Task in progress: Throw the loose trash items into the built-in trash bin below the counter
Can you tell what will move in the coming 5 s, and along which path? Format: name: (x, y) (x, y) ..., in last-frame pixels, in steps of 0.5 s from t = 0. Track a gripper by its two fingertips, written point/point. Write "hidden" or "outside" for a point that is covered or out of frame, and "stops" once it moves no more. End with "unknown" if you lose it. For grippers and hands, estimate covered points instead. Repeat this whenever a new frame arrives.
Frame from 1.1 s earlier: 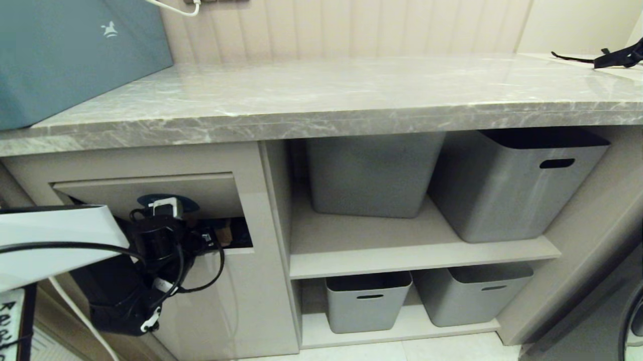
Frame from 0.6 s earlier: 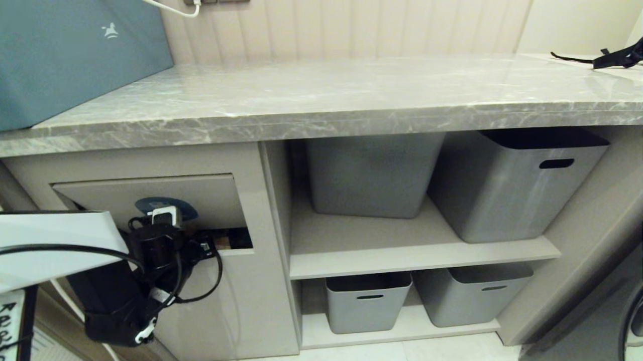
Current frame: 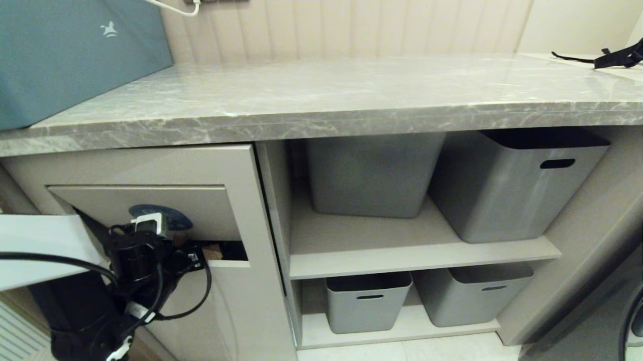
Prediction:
brown paper scrap: (198, 250) (188, 252) (178, 255) (175, 257) (180, 263) (192, 281) (194, 270) (194, 235) (205, 225) (214, 234) hidden
trash bin flap with blue label: (150, 215) (152, 213) (154, 212) (155, 212) (155, 212) (155, 212) (155, 213) (155, 206) (156, 197) stops
robot's left gripper: (186, 242)/(187, 241) (185, 234)/(186, 234) (175, 231)/(176, 230) (152, 251)/(154, 250) (183, 255)/(184, 255) (205, 275)/(205, 274) (195, 244)/(196, 244) (188, 223)/(189, 223) (192, 212)/(193, 211) (191, 212)/(197, 211) (179, 215)/(205, 206)

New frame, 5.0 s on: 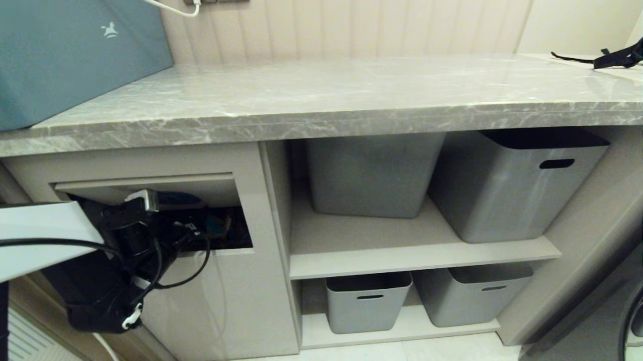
trash bin flap with blue label: (157, 194) (157, 201) (157, 208) stops
robot's left gripper: (179, 215)/(205, 206) (157, 223)/(194, 210) (124, 255)/(171, 242) (84, 266)/(133, 255) (41, 341)/(84, 349) outside outside outside outside outside outside

